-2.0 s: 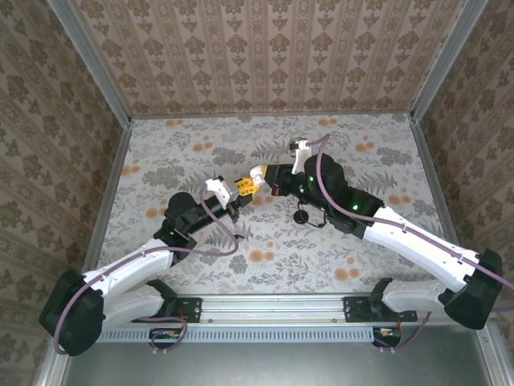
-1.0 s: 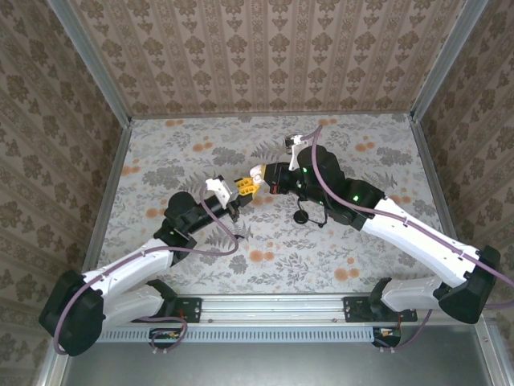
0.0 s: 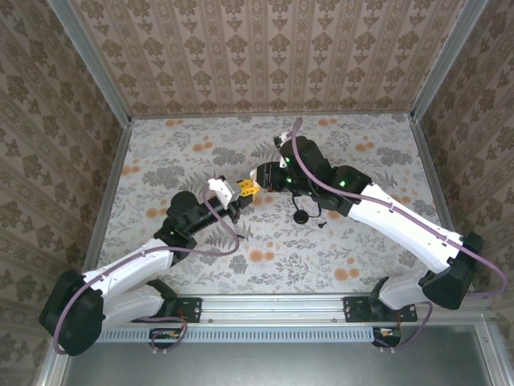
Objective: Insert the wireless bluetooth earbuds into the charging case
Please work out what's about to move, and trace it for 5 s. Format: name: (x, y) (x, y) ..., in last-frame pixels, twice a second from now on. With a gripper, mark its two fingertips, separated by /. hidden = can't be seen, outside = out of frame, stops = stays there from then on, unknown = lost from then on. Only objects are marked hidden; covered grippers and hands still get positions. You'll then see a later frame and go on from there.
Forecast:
white charging case: (258, 176) (262, 182) (266, 187) (267, 191) (252, 179) (235, 188) (226, 199) (226, 201) (226, 201) (226, 201) hidden
robot's left gripper: (256, 186)/(256, 186) (258, 189)/(258, 189) (261, 195)/(261, 195) (261, 195)/(261, 196) (261, 194)/(261, 194) (230, 189)/(230, 189) (222, 199)/(226, 199) (213, 194)/(223, 194) (212, 190)/(222, 190) (217, 187)/(226, 188) (249, 199)/(257, 202)
robot's right gripper: (259, 174)/(266, 173) (260, 169)/(273, 169) (263, 169)/(269, 170) (260, 178)/(263, 179) (265, 180)/(269, 180) (296, 192)/(312, 195) (297, 216)/(317, 216) (295, 220)/(314, 220) (294, 219)/(305, 217) (279, 211)/(289, 206) (270, 207)/(278, 196)

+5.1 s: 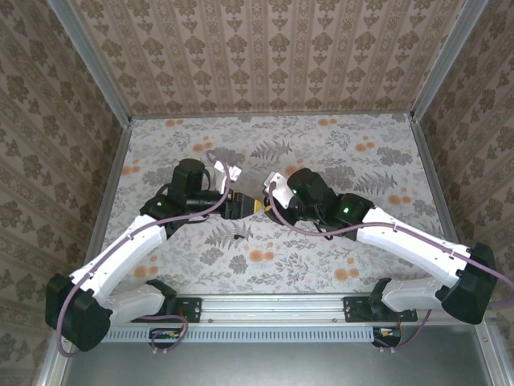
black charging case: hidden hidden hidden (253, 202) (248, 195) (247, 191) (246, 188) (239, 188) (216, 193) (209, 195) (202, 197)
robot's left gripper: (252, 202)/(260, 205) (259, 205)/(266, 208) (263, 204)/(264, 205) (247, 202)/(248, 203) (242, 197)/(243, 199) (241, 193)/(241, 194) (241, 192)/(242, 194) (230, 191)/(231, 192) (210, 201)/(211, 202) (197, 202)/(198, 203) (198, 203)/(199, 204)
robot's right gripper: (268, 208)/(276, 196) (264, 213)/(271, 201) (264, 212)/(272, 200) (276, 185)/(291, 171) (256, 192)/(266, 182) (250, 194)/(259, 186) (252, 173)/(261, 169) (263, 170)/(275, 167) (257, 201)/(270, 195) (231, 227)/(242, 218) (231, 236)/(238, 227)

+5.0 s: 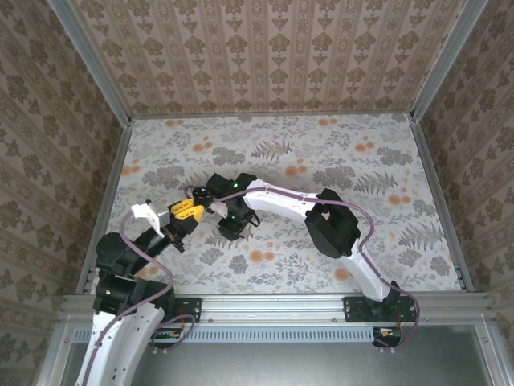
black charging case: (202, 197) (203, 197) (203, 196) (212, 194) (225, 191) (237, 188) (249, 184) (260, 181) stops
black earbud: (239, 236) (239, 236) (239, 236) hidden hidden hidden hidden (262, 175) hidden hidden hidden
robot's left gripper: (198, 203)/(199, 204) (198, 203)/(199, 204) (198, 203)/(199, 204) (197, 201)/(199, 203) (211, 197)/(212, 198) (235, 191)/(236, 193) (249, 184)/(250, 185) (254, 186)/(254, 188) (257, 185)/(258, 187) stops
robot's right gripper: (231, 235)/(238, 227) (234, 239)/(239, 231) (236, 238)/(239, 233) (244, 234)/(246, 231) (263, 195)/(267, 194) (276, 173)/(279, 172) (279, 169)/(282, 167) (264, 172)/(266, 170) (260, 173)/(262, 171) stops

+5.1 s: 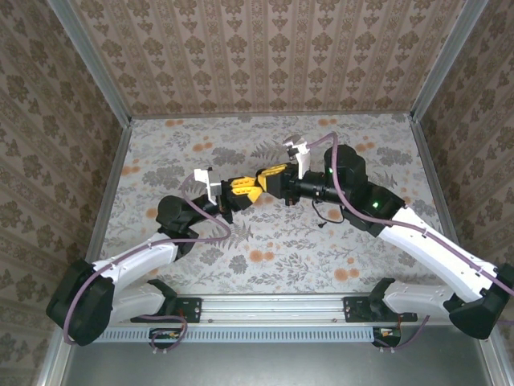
black charging case: (263, 179) (263, 178) (263, 178) (265, 182) (270, 187) (274, 189) (276, 190) (275, 188) (273, 188) (275, 190) (280, 192)
robot's left gripper: (259, 185)/(259, 187) (258, 185)/(259, 186) (257, 184)/(258, 185) (257, 189)/(258, 191) (266, 192)/(266, 193) (269, 195)/(269, 196) (271, 193)/(271, 195) (270, 192)/(270, 194) (267, 193)/(268, 195) (266, 195)/(266, 197) (272, 198)/(272, 200)
robot's right gripper: (260, 178)/(262, 176) (256, 181)/(265, 174) (276, 164)/(291, 158) (314, 181)/(330, 183) (317, 205)/(325, 206) (319, 211)/(323, 212) (324, 224)/(328, 225) (321, 234)/(324, 236) (320, 221)/(332, 225) (316, 219)/(328, 222) (315, 222)/(327, 224)

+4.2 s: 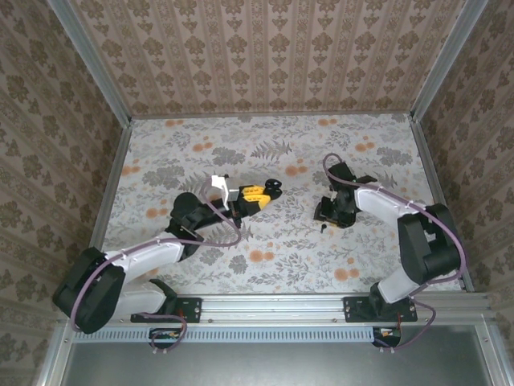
black charging case: (272, 189) (277, 191) (281, 193) (286, 195) (285, 194) (282, 192) (280, 191) (279, 190) (279, 189) (278, 187) (277, 183)
black earbud: (323, 228) (322, 228) (321, 228) (320, 228) (319, 230) (313, 220) hidden hidden hidden hidden hidden
robot's left gripper: (267, 194)/(267, 195) (266, 195)/(266, 197) (279, 202)/(279, 203) (279, 200)/(280, 201) (279, 199)/(280, 200) (276, 197)/(276, 199) (273, 197)/(274, 198) (273, 195)/(274, 197) (273, 194)/(274, 195) (273, 193)/(274, 194) (272, 189)/(273, 190)
robot's right gripper: (319, 220)/(330, 224) (316, 221)/(327, 223) (315, 223)/(327, 225) (315, 225)/(325, 227) (317, 227)/(323, 228) (314, 214)/(318, 214) (312, 193)/(314, 193) (304, 184)/(306, 184) (295, 180)/(297, 180) (289, 177)/(291, 177) (288, 173)/(290, 172)

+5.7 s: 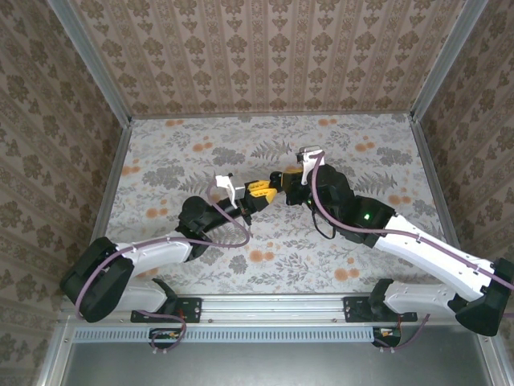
black charging case: (276, 182) (278, 181) (278, 181) hidden (280, 185) (280, 187) (280, 187) (283, 189) (285, 192) (278, 179) (273, 170)
robot's left gripper: (273, 187)/(273, 189) (273, 187)/(274, 188) (273, 187)/(274, 188) (273, 187)/(274, 189) (275, 191)/(275, 192) (275, 192)/(276, 193) (275, 192)/(276, 193) (276, 195)/(277, 196) (278, 196)/(278, 198) (275, 193)/(275, 195) (264, 156)/(265, 157)
robot's right gripper: (285, 174)/(287, 173) (282, 176)/(284, 175) (280, 177)/(289, 176) (276, 177)/(287, 176) (283, 174)/(289, 174) (284, 177)/(289, 177) (285, 183)/(292, 183) (299, 173)/(306, 175) (284, 178)/(288, 180) (286, 183)/(291, 184) (325, 187)/(340, 190)

